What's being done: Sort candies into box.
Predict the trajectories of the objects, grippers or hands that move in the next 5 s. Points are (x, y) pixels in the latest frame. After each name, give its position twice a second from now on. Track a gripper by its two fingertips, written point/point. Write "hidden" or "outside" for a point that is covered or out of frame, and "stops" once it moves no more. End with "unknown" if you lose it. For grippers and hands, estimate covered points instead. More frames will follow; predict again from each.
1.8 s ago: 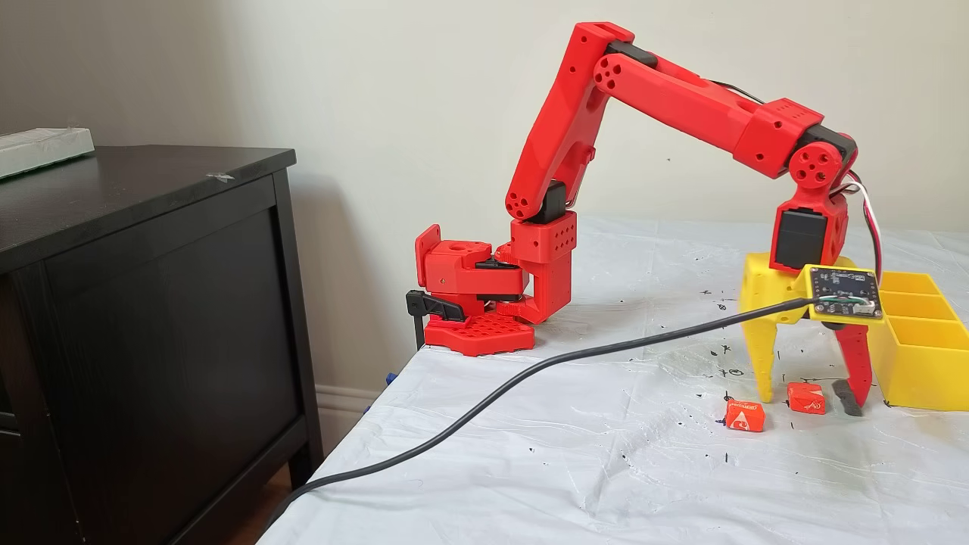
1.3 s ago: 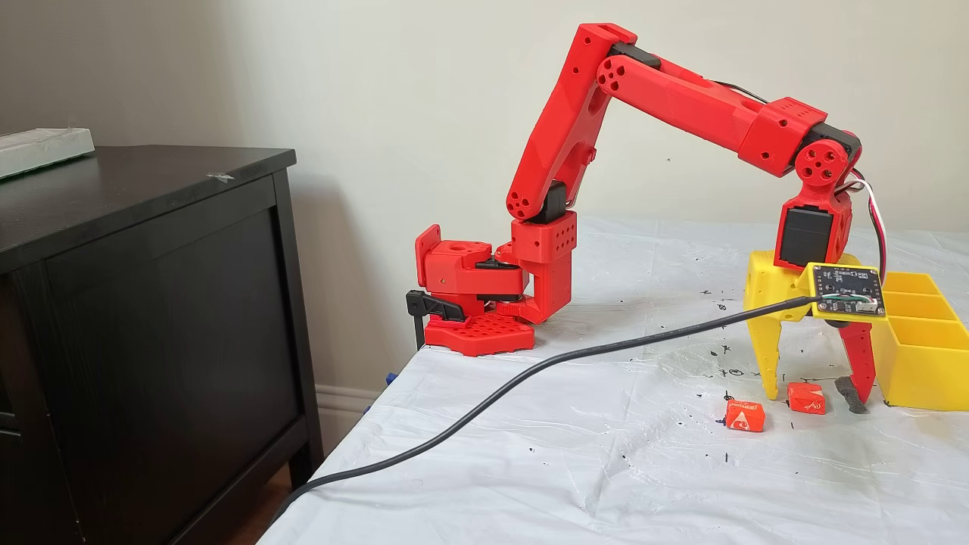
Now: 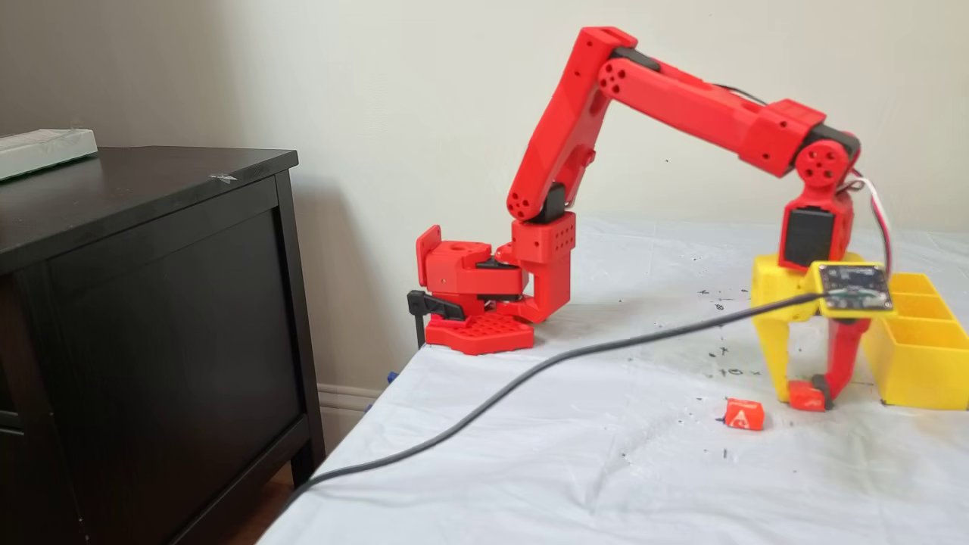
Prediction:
red wrapped candy: (807, 397) (834, 280) (889, 236) (898, 251) (908, 266) hidden hidden hidden hidden hidden hidden
yellow and red gripper: (784, 401)/(827, 407) (812, 289)/(857, 286) (869, 248)/(913, 239) (878, 262)/(922, 255) (887, 275)/(931, 271) (890, 280)/(955, 243) (866, 285)/(904, 261) (809, 294)/(820, 294) (766, 318)/(792, 320) (741, 352)/(789, 356) (716, 385)/(786, 393)

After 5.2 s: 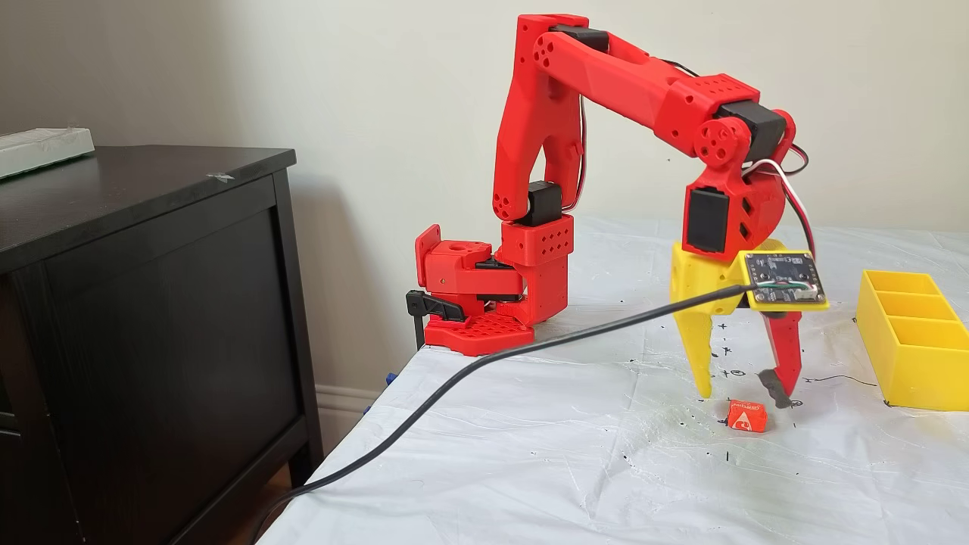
red wrapped candy: (745, 416) (745, 416) (745, 416) (748, 416) (762, 416) (806, 365) (850, 313) (909, 281) (923, 285) hidden hidden
yellow and red gripper: (706, 398)/(784, 407) (711, 409)/(795, 416) (721, 419)/(798, 425) (724, 422)/(798, 430) (737, 424)/(796, 430) (783, 374)/(835, 376) (828, 323)/(874, 321) (888, 294)/(934, 287) (901, 296)/(949, 290) (900, 298)/(956, 287) (899, 298)/(964, 281)

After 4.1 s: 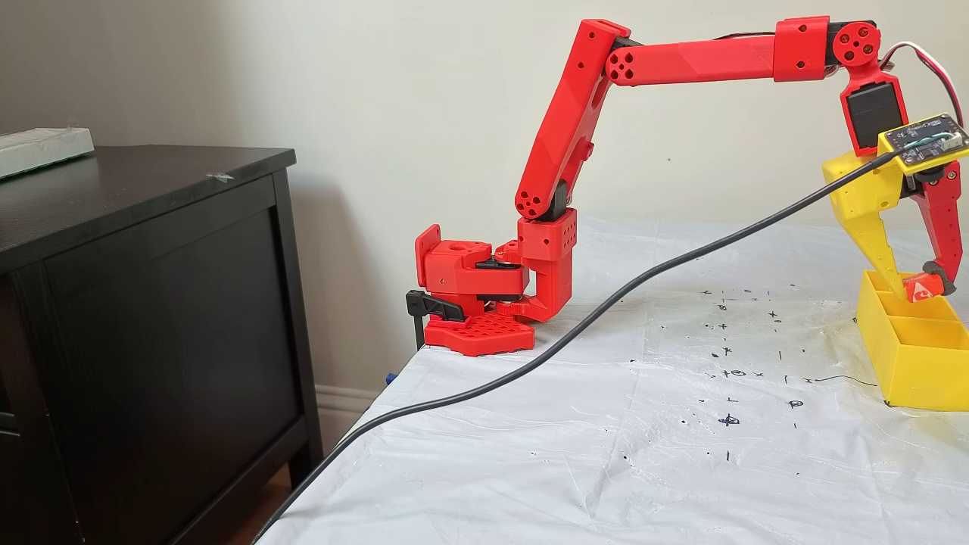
yellow and red gripper: (901, 298)/(949, 292) (900, 298)/(958, 286) (898, 298)/(966, 280) (858, 274)/(883, 271) (770, 272)/(780, 270) (677, 294)/(686, 291) (665, 318)/(672, 313) stops

